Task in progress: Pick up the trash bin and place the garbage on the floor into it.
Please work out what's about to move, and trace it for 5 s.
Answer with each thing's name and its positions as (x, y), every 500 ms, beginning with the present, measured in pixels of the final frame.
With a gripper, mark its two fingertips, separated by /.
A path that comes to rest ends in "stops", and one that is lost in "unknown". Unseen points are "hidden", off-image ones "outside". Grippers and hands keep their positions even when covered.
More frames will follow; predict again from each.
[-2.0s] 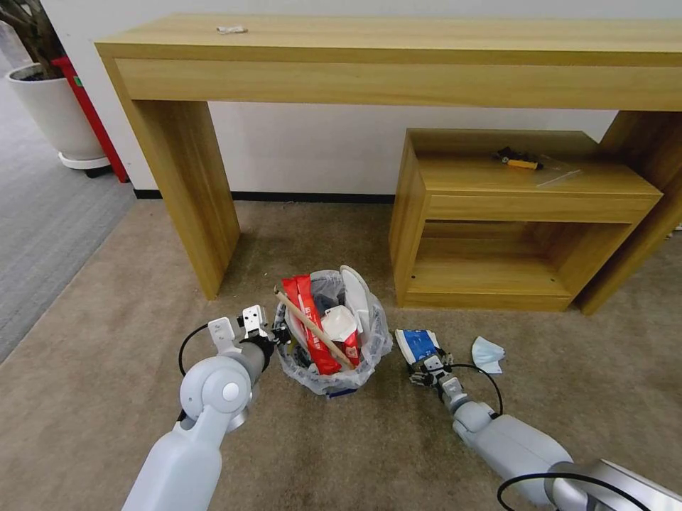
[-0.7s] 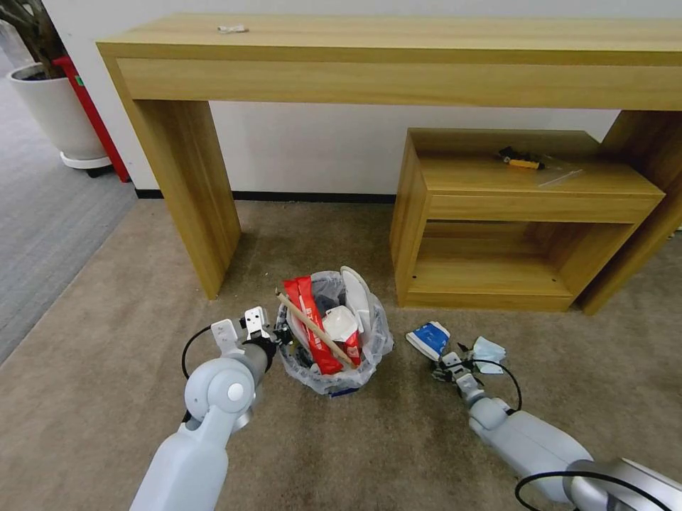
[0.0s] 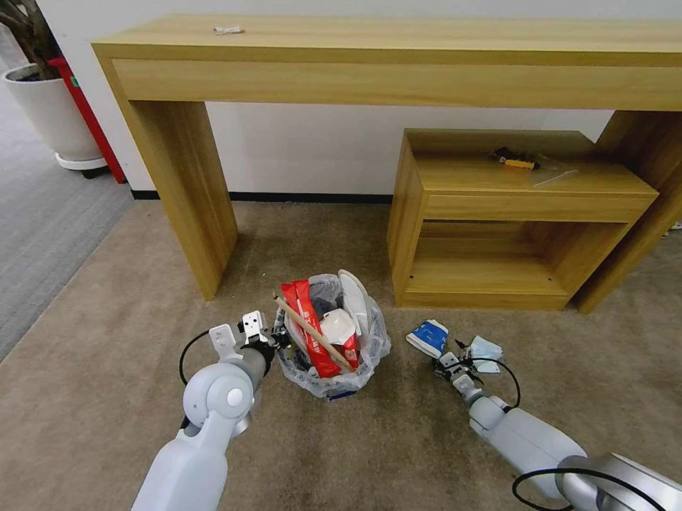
trash bin with plastic liner: (332, 336) (332, 336) (331, 337) (330, 340) (328, 342) (329, 343) (331, 341) (336, 338) (343, 335) stops
blue and white paper bag: (427, 339) (431, 336) (437, 334) (440, 319) (442, 301) (443, 265) (420, 235) (392, 247) (364, 267) (346, 287) (342, 304)
robot's left gripper: (289, 328)/(289, 328) (288, 328)/(288, 328) (288, 329)/(288, 329) (286, 331)/(286, 331) (287, 333)/(287, 333) (288, 336)/(288, 336) (288, 332)/(289, 332) (302, 325)/(302, 325) (308, 318)/(308, 318) stops
robot's right gripper: (458, 343)/(436, 360) (455, 342)/(438, 358) (457, 348)/(452, 353) (467, 343)/(466, 343) (459, 323)/(459, 323) (462, 289)/(462, 289) (438, 263)/(438, 263) (400, 273)/(400, 273) (361, 296)/(361, 296) (368, 317)/(367, 317) (363, 332)/(363, 332)

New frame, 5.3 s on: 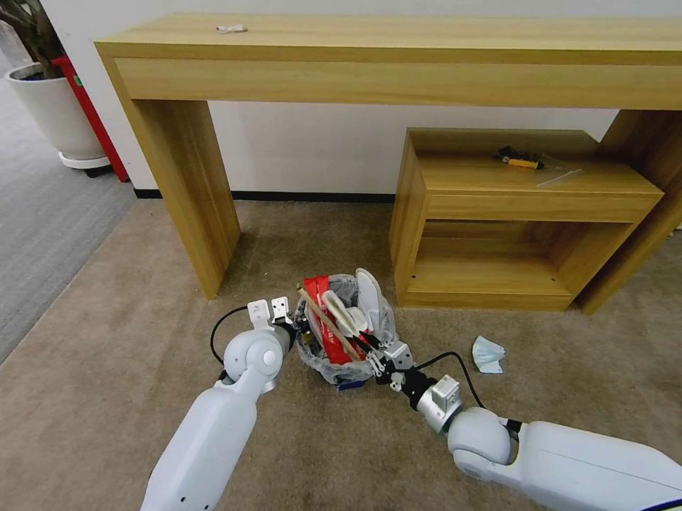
blue and white paper bag: (340, 314) (333, 321) (330, 322) stops
robot's left gripper: (305, 320)/(305, 320) (303, 323)/(304, 323) (301, 327)/(301, 327) (293, 332)/(294, 332) (296, 332)/(296, 332) (298, 331)/(299, 331) (297, 337)/(297, 337) stops
robot's right gripper: (361, 333)/(354, 339) (388, 292)/(361, 310) (474, 261)/(437, 286) (543, 274)/(503, 294) (570, 308)/(530, 324) (566, 342)/(529, 355) (535, 335)/(503, 353) (535, 333)/(504, 353) (539, 343)/(508, 364) (524, 354)/(497, 377) (521, 351)/(494, 374)

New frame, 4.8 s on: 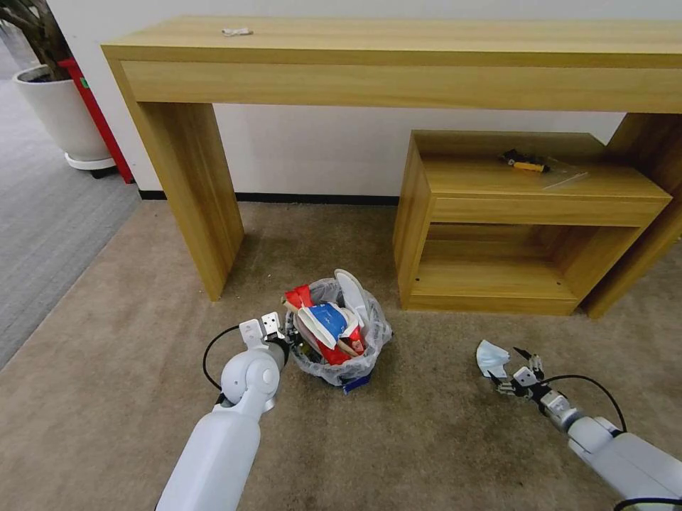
light blue face mask: (492, 359) (494, 365) (494, 368) (494, 368) (493, 367) (491, 366) (491, 365) (477, 351) (455, 330) (432, 309) (424, 291)
robot's right gripper: (516, 349)/(490, 372) (526, 354)/(499, 377) (527, 365)/(502, 390) (524, 363)/(501, 389) (517, 360)/(495, 386) (511, 356)/(492, 383) (507, 361)/(493, 381) (499, 369)/(496, 373) (476, 350)/(476, 350) (440, 320)/(440, 321) (427, 299)/(427, 299)

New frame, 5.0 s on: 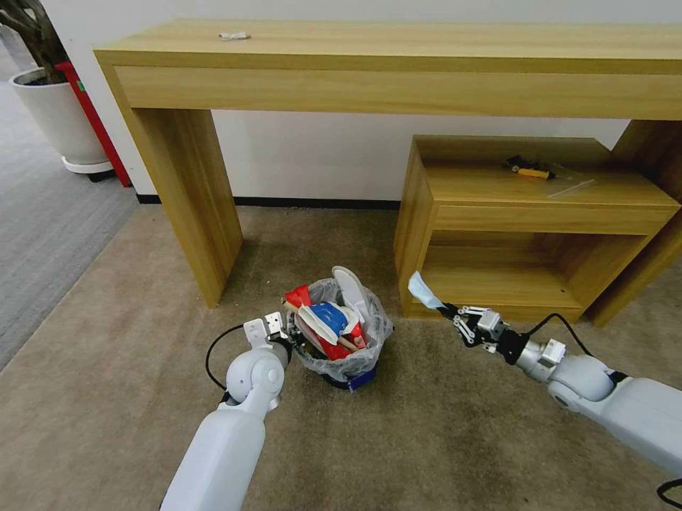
trash bin with plastic liner: (340, 334) (347, 334) (354, 336) (353, 337) (353, 337) (352, 337) (351, 336) (351, 337) (352, 337) (343, 333) (335, 328)
blue and white paper bag: (327, 319) (336, 318) (345, 320) (344, 321) (343, 321) (342, 321) (339, 320) (340, 321) (341, 322) (331, 317) (321, 312)
light blue face mask: (424, 291) (372, 275) (355, 299) (360, 311) (365, 322) (365, 325) (361, 323) (363, 329) (364, 335) (354, 331) (344, 327)
robot's left gripper: (302, 338)/(302, 338) (310, 334)/(310, 334) (316, 328)/(317, 328) (316, 328)/(316, 328) (315, 329)/(315, 329) (315, 331)/(316, 331) (313, 330)/(313, 330) (313, 330)/(313, 330) (314, 330)/(314, 330) (309, 330)/(309, 330) (292, 320)/(292, 320)
robot's right gripper: (427, 299)/(427, 299) (378, 290)/(378, 290) (364, 316)/(364, 316) (375, 326)/(375, 327) (378, 330)/(372, 340) (382, 312)/(364, 340) (383, 296)/(359, 332) (392, 278)/(366, 312) (400, 275)/(374, 309) (420, 256)/(391, 289) (443, 260)/(414, 294)

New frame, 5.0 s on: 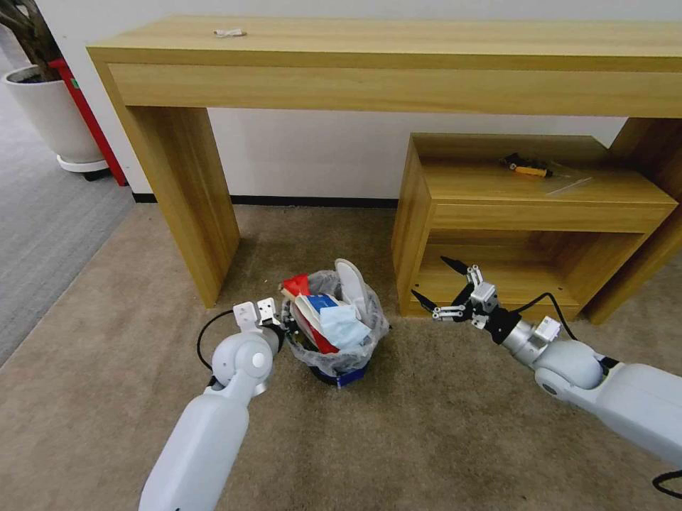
trash bin with plastic liner: (335, 328) (313, 324) (305, 327) (310, 331) (315, 333) (318, 333) stops
blue and white paper bag: (321, 312) (299, 308) (292, 311) (298, 315) (303, 316) (307, 316) (313, 314) stops
light blue face mask: (344, 327) (322, 322) (313, 325) (319, 328) (325, 329) (329, 330) (334, 329) (338, 326) (334, 323) stops
robot's left gripper: (292, 320)/(292, 320) (271, 316)/(271, 316) (265, 320)/(265, 320) (271, 327)/(271, 327) (276, 330)/(276, 330) (278, 332)/(286, 330) (267, 336)/(295, 328) (265, 331)/(301, 320) (258, 322)/(293, 311) (250, 306)/(285, 293) (250, 300)/(285, 286)
robot's right gripper: (443, 260)/(414, 294) (448, 268)/(419, 300) (443, 273)/(414, 304) (444, 276)/(414, 308) (445, 279)/(416, 311) (445, 282)/(417, 315) (443, 282)/(415, 315) (440, 281)/(410, 313) (438, 281)/(409, 313) (436, 265)/(404, 294) (452, 251)/(415, 272)

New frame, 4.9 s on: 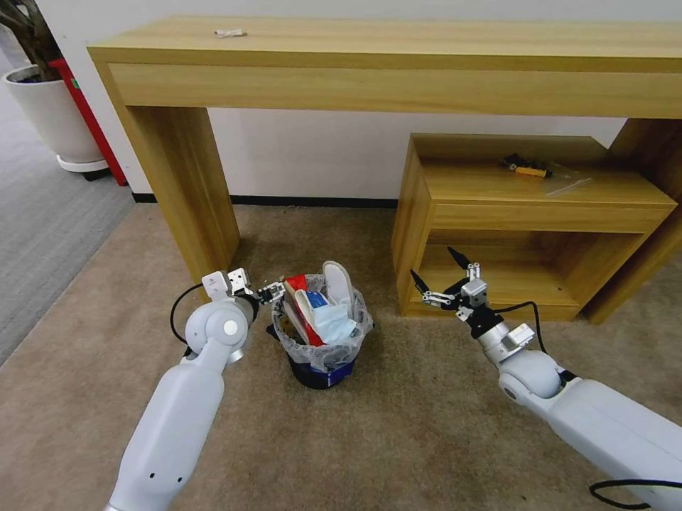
robot's left gripper: (249, 300)/(284, 286) (254, 301)/(289, 287) (249, 296)/(284, 284) (259, 303)/(294, 291) (264, 307)/(300, 295) (272, 303)/(307, 291) (270, 302)/(305, 291) (262, 298)/(298, 289) (246, 308)/(281, 299) (211, 304)/(248, 294) (211, 314)/(249, 305)
robot's right gripper: (448, 250)/(411, 273) (475, 253)/(433, 261) (528, 276)/(482, 272) (546, 307)/(500, 306) (509, 307)/(470, 315) (524, 277)/(482, 282) (509, 277)/(469, 273) (506, 289)/(465, 282) (504, 302)/(463, 294) (504, 309)/(462, 302) (509, 311)/(466, 304)

